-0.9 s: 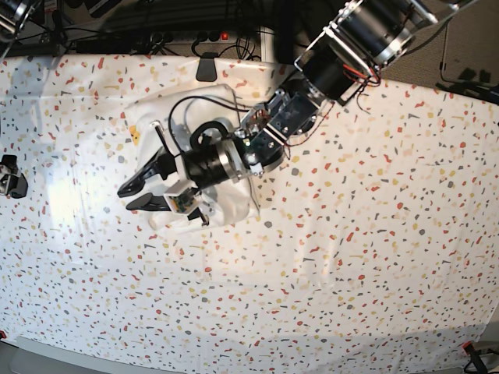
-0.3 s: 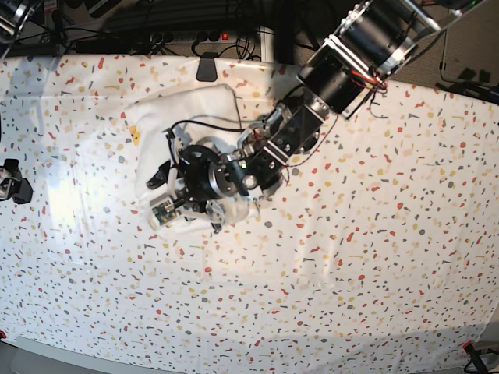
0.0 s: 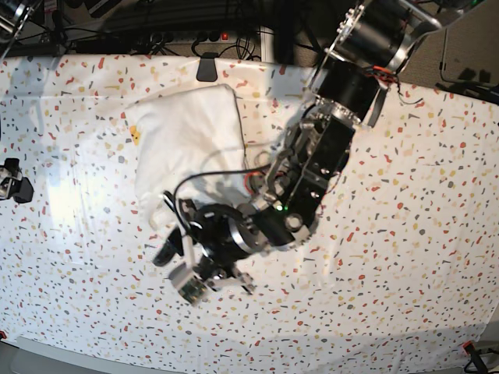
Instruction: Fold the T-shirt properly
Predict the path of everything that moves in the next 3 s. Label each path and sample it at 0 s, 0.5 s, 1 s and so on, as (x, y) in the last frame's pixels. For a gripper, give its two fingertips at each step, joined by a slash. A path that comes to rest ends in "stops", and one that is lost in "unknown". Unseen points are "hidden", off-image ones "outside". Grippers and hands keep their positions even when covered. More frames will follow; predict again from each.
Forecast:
robot's left gripper: (168, 267)/(156, 254) (293, 274)/(282, 266) (379, 163)/(370, 154) (392, 113)/(382, 103) (408, 37)/(398, 29) outside outside
robot's right gripper: (30, 208)/(9, 210) (38, 210)/(17, 213) (58, 132)/(38, 138) (86, 66)/(65, 80) outside/(95, 4) outside outside

